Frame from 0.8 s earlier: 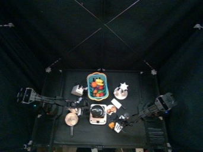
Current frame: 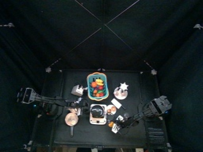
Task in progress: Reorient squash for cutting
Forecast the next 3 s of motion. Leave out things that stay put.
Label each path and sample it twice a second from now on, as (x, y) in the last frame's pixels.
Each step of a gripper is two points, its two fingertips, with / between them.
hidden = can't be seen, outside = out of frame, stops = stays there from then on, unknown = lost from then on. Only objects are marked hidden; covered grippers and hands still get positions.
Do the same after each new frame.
right gripper: (107, 122)/(108, 120) (106, 122)/(107, 120) (108, 128)/(109, 125) (107, 128)/(108, 125) (107, 128)/(108, 126) (107, 129)/(108, 127) (107, 131)/(108, 129)

